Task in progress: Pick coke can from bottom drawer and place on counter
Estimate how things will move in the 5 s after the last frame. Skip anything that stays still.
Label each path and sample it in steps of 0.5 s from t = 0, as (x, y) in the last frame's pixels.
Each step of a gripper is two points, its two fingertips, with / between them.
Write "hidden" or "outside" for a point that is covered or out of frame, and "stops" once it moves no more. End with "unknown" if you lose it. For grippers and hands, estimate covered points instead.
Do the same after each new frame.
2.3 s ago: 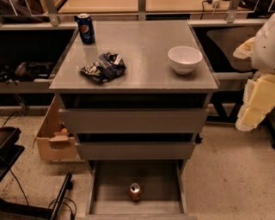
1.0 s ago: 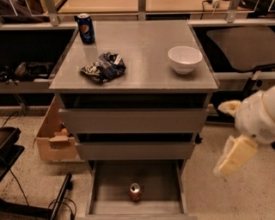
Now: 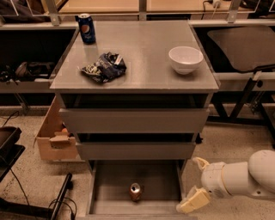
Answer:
robot gripper with cream fingers: (178, 209)/(194, 159) (178, 207)/(194, 158) (173, 198)/(190, 153) (167, 185)/(184, 145) (164, 180)/(178, 144) (165, 193)/(173, 156) (165, 198)/(171, 160) (156, 200)/(162, 164) (150, 202)/(155, 167) (147, 203)/(150, 168) (143, 205)/(145, 171)

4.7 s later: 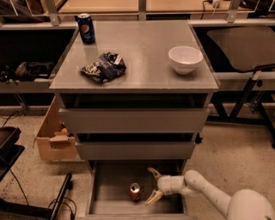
red coke can: (135, 192) (135, 192) (135, 192) (134, 191) (134, 190) (145, 183) (159, 174) (170, 155) (171, 150) (175, 132) (182, 94)
robot gripper with cream fingers: (146, 204)/(149, 169) (141, 206)/(143, 172) (137, 204)/(138, 175) (133, 199)/(134, 178) (128, 195)/(130, 180) (141, 187)/(142, 172) (156, 175)/(156, 161) (165, 155)/(165, 141) (165, 150)/(165, 135) (167, 131)/(168, 117) (174, 89)/(176, 77)

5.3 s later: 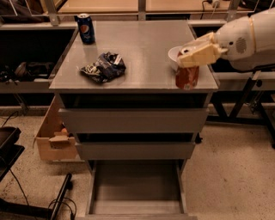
red coke can: (188, 69) (182, 48) (177, 27) (173, 24) (168, 21) (163, 25) (157, 33) (154, 40) (153, 40) stops
robot gripper with cream fingers: (178, 62)/(181, 50) (172, 39)/(176, 29) (166, 17)/(171, 8) (163, 12)/(168, 5) (159, 8)/(164, 2) (154, 12)/(159, 6) (148, 20)/(154, 14) (145, 27)/(150, 21) (143, 27)/(149, 21) stops

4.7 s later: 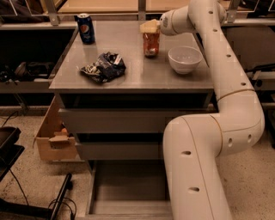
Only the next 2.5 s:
robot gripper with cream fingers: (140, 29)/(147, 22) (139, 28)/(149, 21) (134, 28)/(153, 20) (132, 29)/(153, 20) (139, 22)/(159, 14) (146, 15)/(167, 6)

